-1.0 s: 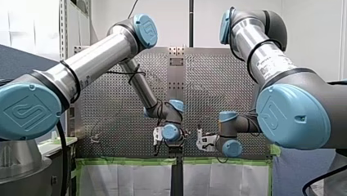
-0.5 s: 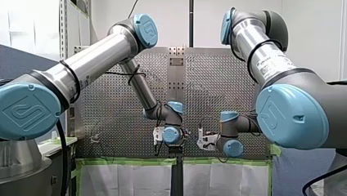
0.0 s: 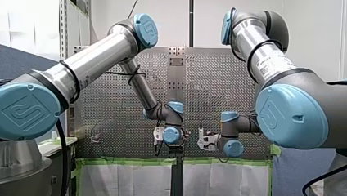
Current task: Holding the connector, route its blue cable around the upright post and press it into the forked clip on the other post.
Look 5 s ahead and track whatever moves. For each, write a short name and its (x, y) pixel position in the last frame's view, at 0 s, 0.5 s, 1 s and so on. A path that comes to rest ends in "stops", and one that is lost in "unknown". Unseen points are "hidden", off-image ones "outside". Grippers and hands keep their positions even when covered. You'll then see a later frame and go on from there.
thin blue cable with connector: (146, 123) (148, 123) (149, 123) (151, 123) (152, 123) (153, 123) stops
robot's right gripper: (210, 137) (213, 140) (216, 139) (217, 136) (220, 135) (222, 135) (223, 135) (223, 134) stops

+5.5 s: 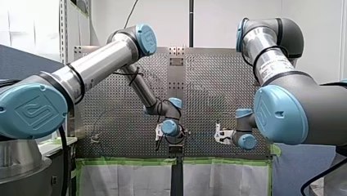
robot's left gripper: (181, 133) (184, 137) (186, 137) (187, 134) (187, 134) (188, 134) (188, 125) (177, 118) (171, 112) (166, 105) (160, 101)

